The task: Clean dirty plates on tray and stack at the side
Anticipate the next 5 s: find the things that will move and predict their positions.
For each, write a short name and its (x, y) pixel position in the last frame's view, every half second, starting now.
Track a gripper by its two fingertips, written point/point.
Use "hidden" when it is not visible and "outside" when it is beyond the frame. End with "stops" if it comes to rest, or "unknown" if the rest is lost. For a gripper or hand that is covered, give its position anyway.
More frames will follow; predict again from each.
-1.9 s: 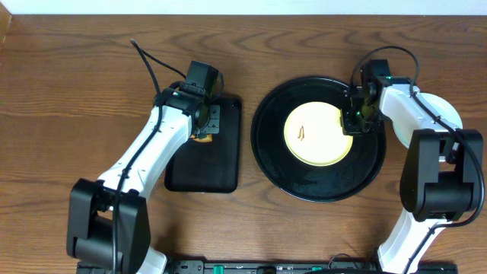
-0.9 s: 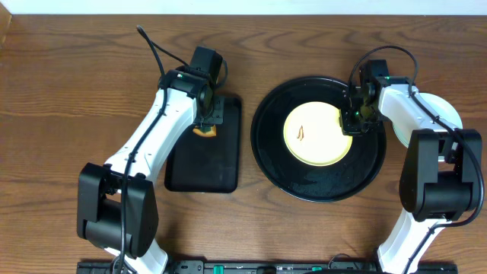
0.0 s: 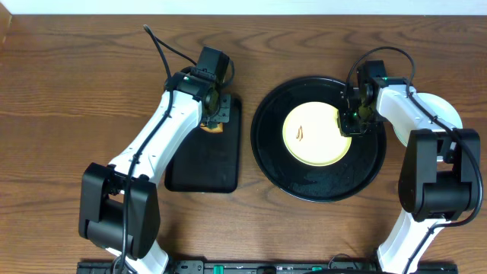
green and yellow sponge: (213, 116) (250, 108) (303, 123) (302, 125) (301, 127) (301, 129) (317, 136) (254, 121) (202, 123) (201, 129) (201, 129)
robot's left gripper: (212, 113)/(214, 113) (250, 104)/(251, 104) (303, 120)/(304, 120) (297, 122)/(298, 122) (296, 123)/(297, 124) (296, 126)/(297, 127) (320, 135)/(321, 135) (279, 83)/(281, 83) (199, 121)/(203, 121) (184, 126)/(211, 124) (183, 126)/(212, 124)

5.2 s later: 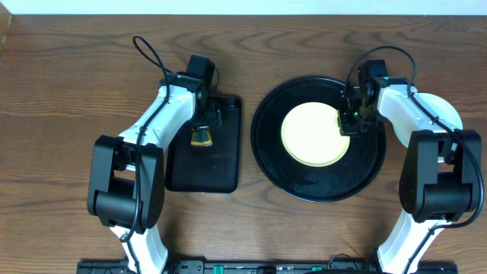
yellow plate: (316, 134) (330, 114) (326, 109) (322, 104) (320, 105) (318, 111) (398, 103) (433, 109) (428, 119) (428, 123) (428, 123)
robot's right gripper: (346, 132)/(346, 132) (370, 100)/(370, 100) (358, 88)/(358, 88) (334, 93)/(334, 93) (330, 98)/(330, 98) (341, 100)/(341, 100) (439, 110)/(439, 110) (467, 130)/(467, 130) (447, 121)/(462, 134) (387, 100)/(406, 106) (318, 114)/(337, 110)

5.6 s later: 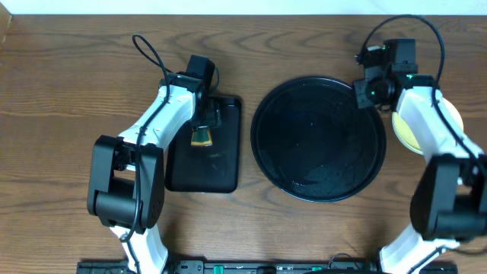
round black tray: (318, 139) (315, 137) (305, 129) (305, 129) (305, 129) (305, 129) (305, 129) (305, 129) (305, 135) (306, 142) (306, 142)
robot's left gripper: (181, 126)/(210, 123) (181, 126)/(210, 123) (181, 126)/(210, 123) (181, 126)/(210, 123) (179, 123)/(213, 120) (166, 95)/(205, 89) (161, 102)/(201, 96) (155, 102)/(195, 95) stops
robot's right gripper: (354, 93)/(370, 90) (361, 104)/(368, 103) (356, 106)/(363, 105) (352, 101)/(368, 98) (312, 116)/(325, 110) (270, 163)/(278, 156) (267, 189)/(273, 182) (270, 185)/(275, 179) (274, 185)/(275, 183) (268, 199)/(272, 192) (262, 173)/(277, 157)

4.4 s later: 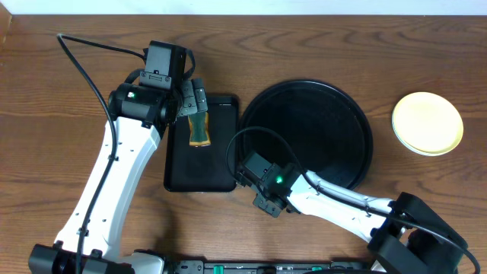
robot's right gripper: (269, 196)/(271, 192) (263, 188)/(274, 174) (294, 126)/(328, 112) (301, 123)/(336, 110) (300, 111)/(335, 98) (355, 86)/(409, 74) (357, 147)/(403, 140) (349, 159)/(392, 152) stops

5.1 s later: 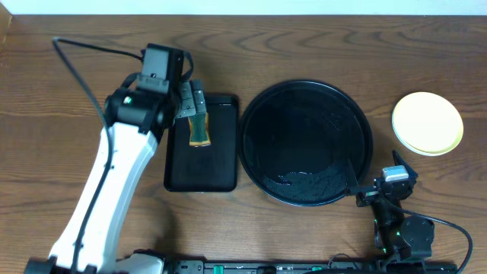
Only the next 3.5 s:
robot's left gripper: (152, 102)/(193, 95) (111, 140)/(156, 127) (96, 148)/(134, 137) (104, 148)/(139, 140) (130, 162)/(161, 150) (130, 160)/(167, 153) stops

